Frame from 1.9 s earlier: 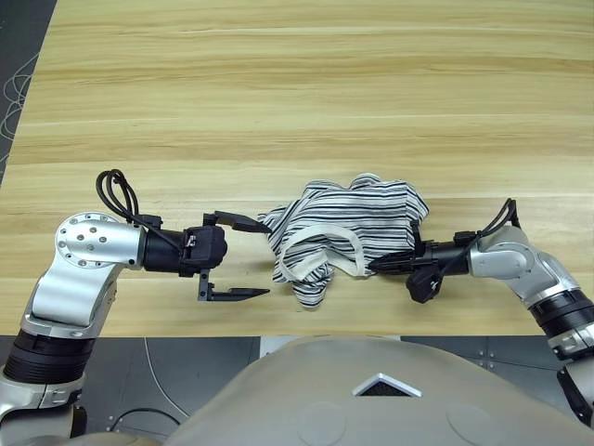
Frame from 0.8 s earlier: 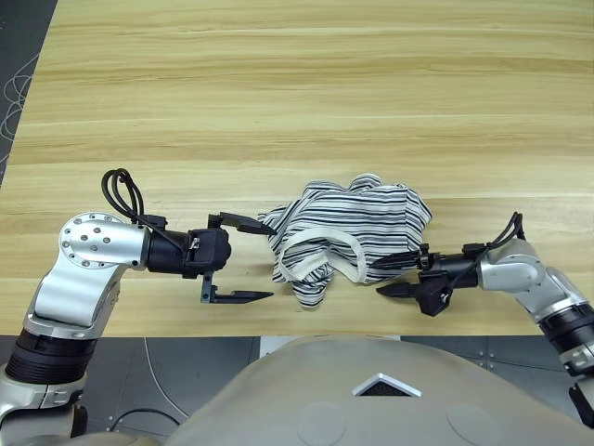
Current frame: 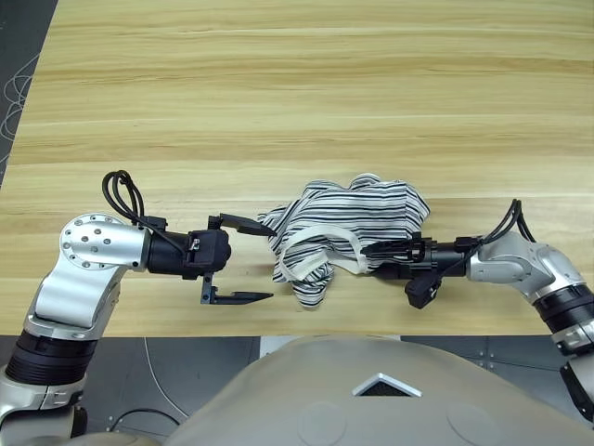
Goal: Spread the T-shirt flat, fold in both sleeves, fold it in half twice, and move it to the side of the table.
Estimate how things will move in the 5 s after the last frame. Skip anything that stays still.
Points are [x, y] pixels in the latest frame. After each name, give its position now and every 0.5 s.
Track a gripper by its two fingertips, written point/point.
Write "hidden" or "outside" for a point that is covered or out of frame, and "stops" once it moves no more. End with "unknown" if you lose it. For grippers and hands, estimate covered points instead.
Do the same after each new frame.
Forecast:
black and white striped T-shirt: [343, 231] [343, 230] [341, 226] [341, 226] [341, 225] [341, 225] [337, 181] [329, 107] [321, 34] [325, 19] [345, 56]
left gripper: [278, 234]/[274, 295] [277, 234]/[273, 293] [278, 230]/[278, 288] [290, 238]/[291, 297] [292, 246]/[293, 283] [294, 253]/[294, 269] outside outside outside outside [223, 1]/[222, 7]
right gripper: [360, 251]/[369, 272] [365, 262]/[369, 268] [365, 245]/[368, 251] [367, 242]/[370, 249] [366, 243]/[370, 249] [366, 244]/[370, 250] outside outside outside outside [477, 12]/[473, 20]

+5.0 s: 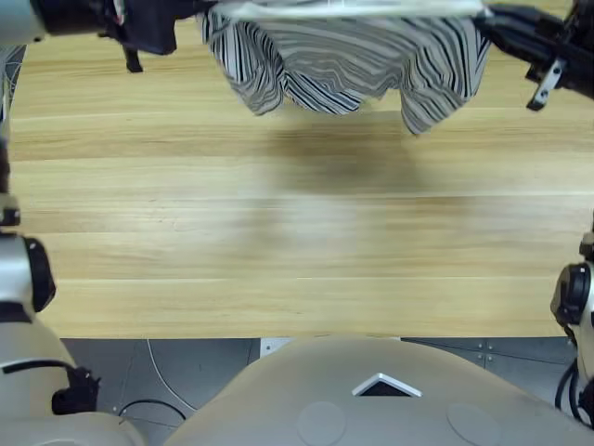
black and white striped T-shirt: [345, 56] [322, 203] [322, 210] [321, 217] [325, 208] [316, 222] [316, 234] [319, 228] [319, 220] [330, 205] [338, 192]
left gripper: [223, 1]/[222, 7] [232, 259]/[230, 265] [254, 231]/[253, 243] [276, 202]/[277, 222] [281, 181]/[283, 204] [250, 192]/[252, 215] [242, 185]/[244, 210] [260, 159]/[264, 184] [270, 137]/[277, 160] [234, 125]/[243, 146] [216, 107]/[227, 127]
right gripper: [477, 12]/[473, 20] [415, 236]/[414, 244] [388, 211]/[385, 227] [361, 185]/[357, 209] [364, 153]/[357, 182] [380, 177]/[375, 205] [386, 166]/[379, 195] [375, 130]/[366, 159] [362, 109]/[352, 138] [388, 103]/[378, 133] [407, 91]/[395, 122]

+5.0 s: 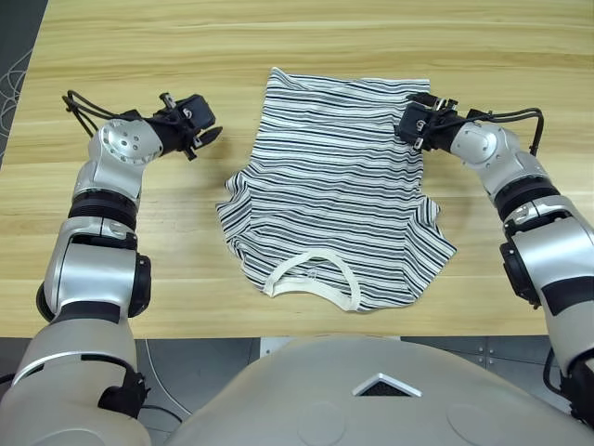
black and white striped T-shirt: [338, 192] [338, 192] [340, 193] [351, 204] [358, 212] stops
left gripper: [212, 108]/[223, 127] [272, 91]/[281, 120] [261, 86]/[272, 114] [249, 72]/[263, 102] [239, 69]/[254, 99] [232, 126]/[248, 149] [228, 216]/[241, 227] [236, 224]/[246, 232] [244, 233]/[250, 238] [241, 209]/[248, 213] [253, 196]/[260, 202]
right gripper: [406, 97]/[394, 127] [415, 42]/[402, 79] [393, 163]/[385, 196] [406, 211]/[404, 241] [416, 230]/[417, 259] [430, 137]/[419, 179] [442, 118]/[427, 162] [440, 123]/[425, 166] [438, 128]/[423, 170] [433, 133]/[418, 174] [425, 140]/[412, 180]

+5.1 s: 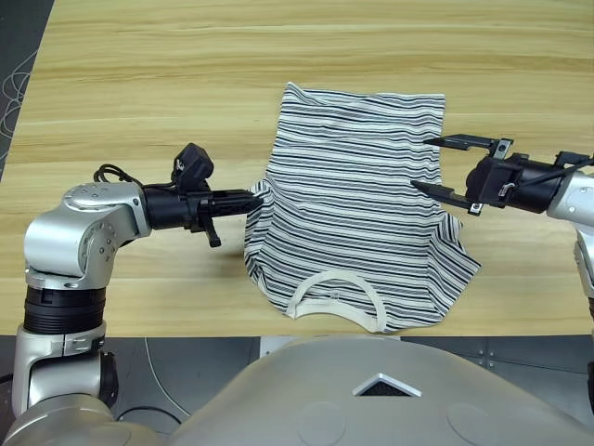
left gripper: [257, 194]/[265, 201] [279, 201]/[287, 208] [311, 214]/[315, 221] [321, 202]/[323, 211] [247, 210]/[250, 217] [252, 258]/[254, 267] [268, 237]/[271, 246] [277, 197]/[278, 209] [210, 150]/[214, 161] [211, 155]/[216, 166] [213, 157]/[217, 168]
right gripper: [423, 141]/[410, 181] [420, 141]/[408, 181] [417, 145]/[405, 185] [415, 151]/[404, 190] [414, 151]/[404, 190] [415, 152]/[405, 191] [415, 152]/[405, 191] [453, 143]/[438, 182] [483, 253]/[484, 266] [473, 246]/[475, 262] [469, 254]/[470, 269]

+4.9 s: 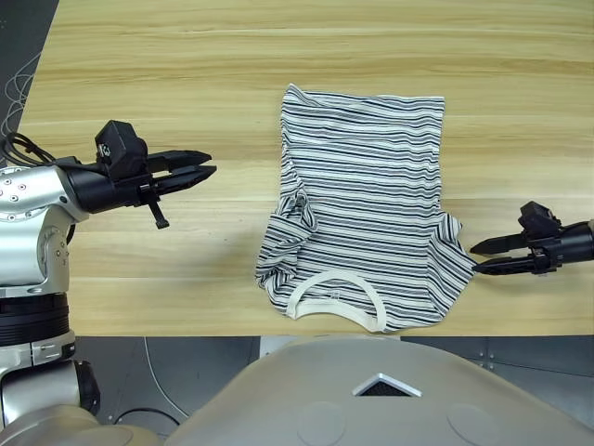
left gripper: [213, 157]/[217, 168] [213, 155]/[218, 167] [216, 152]/[221, 163] [225, 134]/[229, 145] [231, 127]/[236, 137] [233, 124]/[237, 135] [233, 124]/[238, 135] [238, 160]/[239, 177] [244, 206]/[242, 229] [260, 234]/[256, 257] [278, 258]/[274, 278]
right gripper: [470, 251]/[471, 268] [467, 268]/[463, 276] [465, 271]/[461, 278] [460, 249]/[456, 257] [459, 255]/[455, 264] [439, 234]/[435, 244] [400, 248]/[396, 261] [413, 254]/[412, 277] [440, 254]/[443, 290] [426, 264]/[432, 298] [401, 275]/[410, 304]

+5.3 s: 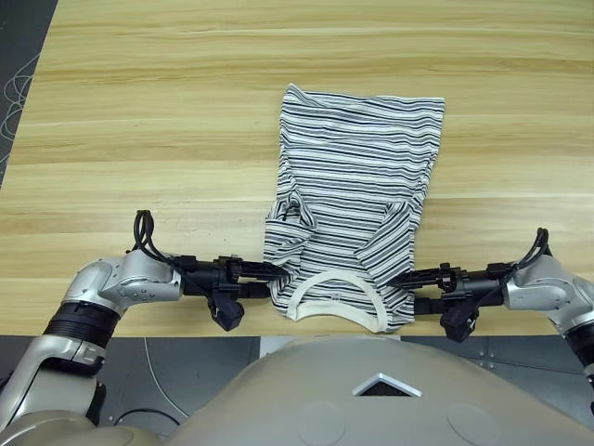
black and white striped T-shirt: [351, 206] [351, 204] [351, 199] [351, 202] [342, 215] [337, 207] [338, 187] [337, 178] [337, 175] [336, 171] [337, 167]
left gripper: [289, 272]/[285, 291] [292, 276]/[289, 289] [293, 272]/[291, 280] [291, 269]/[288, 278] [287, 286]/[283, 297] [286, 253]/[281, 267] [289, 192]/[284, 206] [293, 154]/[288, 166] [289, 134]/[286, 147] [282, 127]/[281, 142] [252, 93]/[262, 107]
right gripper: [386, 282]/[396, 308] [373, 280]/[386, 295] [376, 273]/[384, 283] [390, 263]/[396, 274] [406, 262]/[410, 274] [413, 225]/[414, 241] [412, 168]/[411, 187] [404, 138]/[403, 157] [398, 131]/[397, 148] [399, 126]/[396, 143] [408, 113]/[399, 128]

